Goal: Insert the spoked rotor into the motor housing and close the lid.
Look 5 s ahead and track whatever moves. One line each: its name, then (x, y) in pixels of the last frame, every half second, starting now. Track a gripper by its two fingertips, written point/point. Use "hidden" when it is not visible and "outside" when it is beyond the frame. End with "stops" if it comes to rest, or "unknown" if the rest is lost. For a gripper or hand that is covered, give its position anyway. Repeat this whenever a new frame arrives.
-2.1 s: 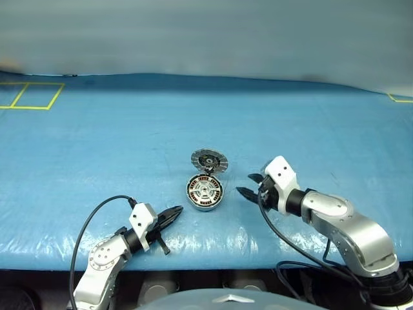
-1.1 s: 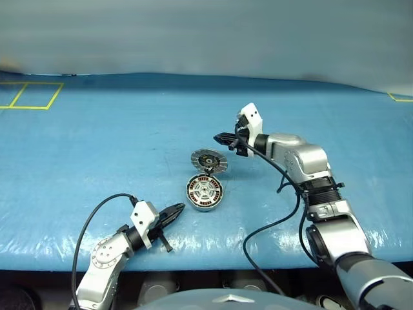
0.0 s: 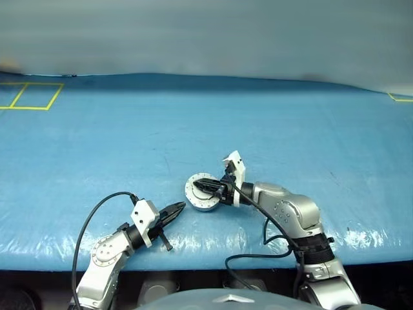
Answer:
left gripper: (184, 202)/(186, 204) (184, 200)/(186, 202) (182, 198)/(184, 201) (181, 200)/(183, 202) (181, 200)/(183, 202) (181, 200)/(183, 202) (181, 200)/(183, 202) (177, 183)/(179, 186) (181, 173)/(181, 175) (194, 185)/(192, 188) (195, 185)/(194, 187)
right gripper: (193, 183)/(195, 181) (191, 188)/(203, 176) (188, 191)/(209, 171) (190, 192)/(209, 173) (192, 192)/(207, 176) (192, 192)/(207, 176) (193, 192)/(207, 175) (192, 191)/(207, 175) (192, 191)/(206, 175) (192, 193)/(208, 175) (197, 192)/(210, 181)

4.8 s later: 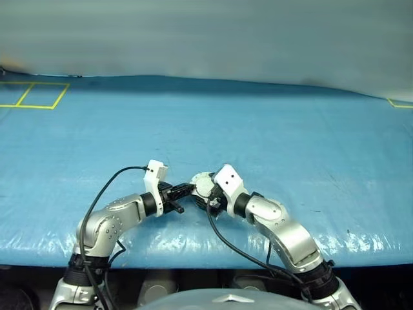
round silver motor housing: (208, 192) (208, 192) (205, 191) (203, 191) (205, 188) (204, 159) (190, 158) (186, 162) (171, 147) (176, 131) (171, 132)
round silver motor lid: (208, 189) (208, 189) (205, 188) (203, 188) (204, 184) (204, 155) (190, 155) (186, 159) (171, 144) (175, 128) (171, 129)
left gripper: (196, 185)/(194, 187) (195, 184)/(193, 187) (192, 184)/(191, 186) (190, 181)/(189, 184) (184, 168)/(183, 172) (180, 153)/(179, 167) (185, 148)/(182, 173) (190, 151)/(185, 174) (175, 136)/(173, 156) (179, 121)/(177, 137) (178, 126)/(175, 140)
right gripper: (192, 195)/(209, 174) (205, 189)/(212, 190) (212, 189)/(215, 199) (212, 192)/(215, 201) (215, 187)/(217, 197) (215, 160)/(217, 172) (202, 159)/(205, 171) (198, 163)/(202, 175) (200, 177)/(219, 166) (204, 179)/(228, 165) (202, 183)/(226, 168)

